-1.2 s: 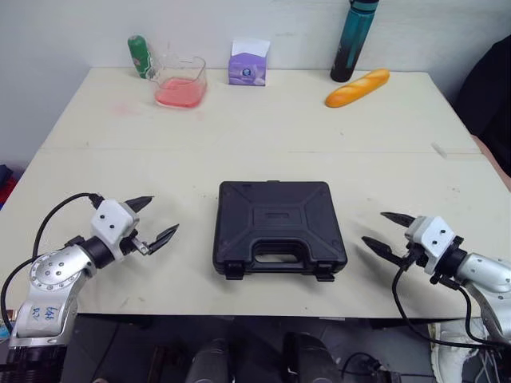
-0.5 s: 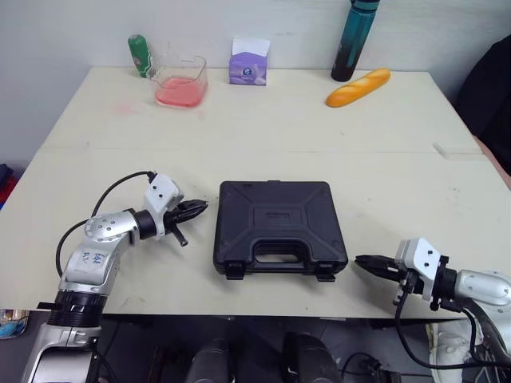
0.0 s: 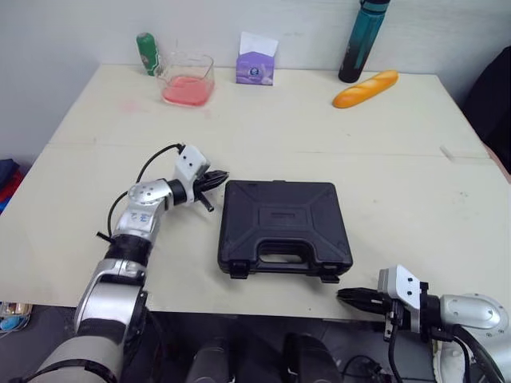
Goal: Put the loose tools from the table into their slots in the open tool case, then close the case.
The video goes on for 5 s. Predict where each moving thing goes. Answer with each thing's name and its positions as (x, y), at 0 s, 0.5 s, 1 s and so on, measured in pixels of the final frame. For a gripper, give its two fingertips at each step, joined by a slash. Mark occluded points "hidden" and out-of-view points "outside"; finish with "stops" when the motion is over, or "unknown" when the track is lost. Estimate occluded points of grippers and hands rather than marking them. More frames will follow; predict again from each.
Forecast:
black plastic tool case: (281, 228) (288, 231) (293, 231) (298, 231) (303, 231) stops
left gripper: (227, 172)/(229, 175) (237, 182)/(238, 186) (244, 188)/(245, 192) (251, 194)/(253, 199) (259, 200)/(260, 205) (327, 196)/(329, 200) (347, 201)/(348, 205) (346, 208)/(347, 212) (344, 210)/(345, 214) (341, 210)/(342, 214) (340, 211)/(340, 215)
right gripper: (338, 292)/(336, 297) (327, 278)/(326, 282) (338, 268)/(336, 272) (349, 258)/(347, 262) (359, 247)/(357, 251) (371, 245)/(369, 249) (368, 242)/(366, 246) (367, 237)/(364, 240) (363, 232)/(361, 235) (363, 229)/(360, 232) (359, 218)/(357, 222)

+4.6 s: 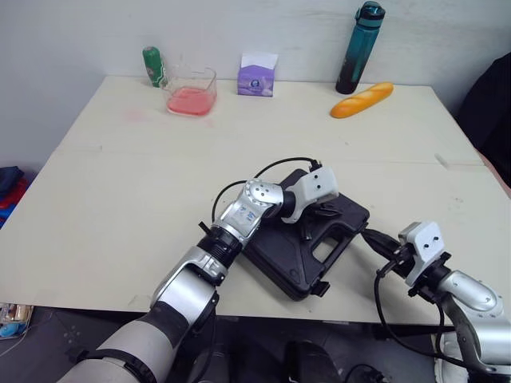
left gripper: (340, 210)/(341, 214) (339, 211)/(340, 215) (341, 215)/(342, 219) (327, 229)/(328, 233) (323, 258)/(323, 263) (313, 266)/(312, 271) (309, 266)/(308, 271) (307, 265)/(306, 269) (303, 262)/(302, 267) (291, 254)/(290, 259) (209, 218)/(215, 242)
right gripper: (363, 228)/(360, 231) (359, 215)/(356, 219) (363, 218)/(360, 222) (373, 239)/(370, 243) (351, 282)/(350, 286) (335, 298)/(333, 303) (327, 294)/(324, 298) (318, 290)/(316, 295) (320, 286)/(319, 291) (344, 278)/(343, 283) (410, 226)/(399, 252)

